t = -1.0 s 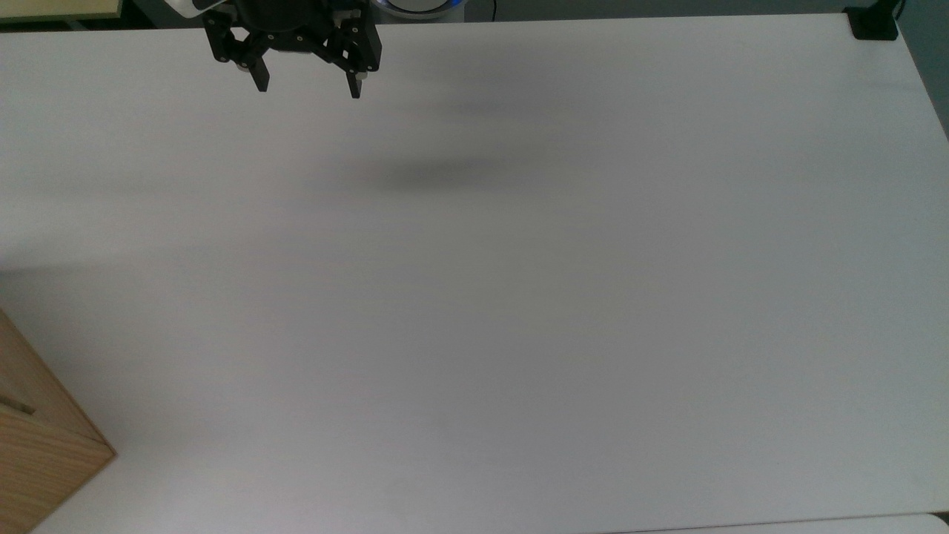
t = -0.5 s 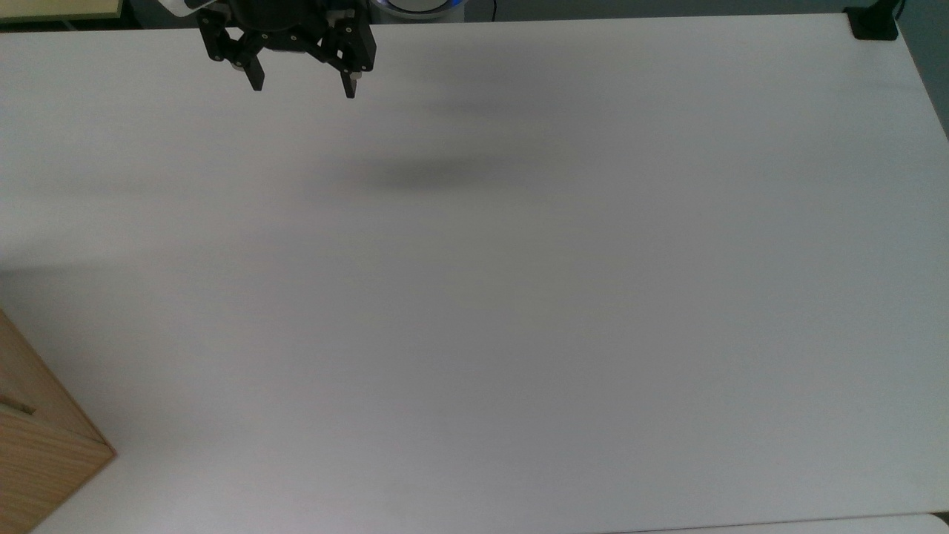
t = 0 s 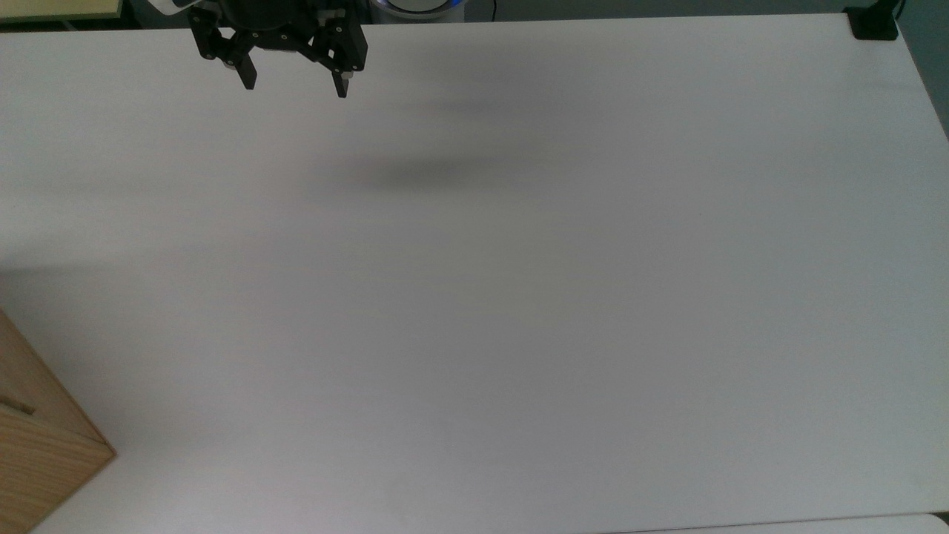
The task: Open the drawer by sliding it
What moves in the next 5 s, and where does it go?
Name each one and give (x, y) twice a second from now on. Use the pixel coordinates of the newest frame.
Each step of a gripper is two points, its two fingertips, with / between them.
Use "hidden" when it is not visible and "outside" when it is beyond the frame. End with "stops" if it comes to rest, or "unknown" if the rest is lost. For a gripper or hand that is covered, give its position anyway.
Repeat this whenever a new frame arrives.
wooden drawer with black handle: (9, 389) (9, 389) (9, 389) (9, 389) (9, 389) (9, 389) (9, 389) (12, 379) (25, 326) (50, 254) (80, 191)
gripper: (256, 84)/(341, 91) (245, 85)/(331, 87) (172, 108)/(267, 97) outside/(68, 152) outside/(17, 241) outside outside outside outside (54, 156)/(70, 156) (135, 85)/(147, 82)

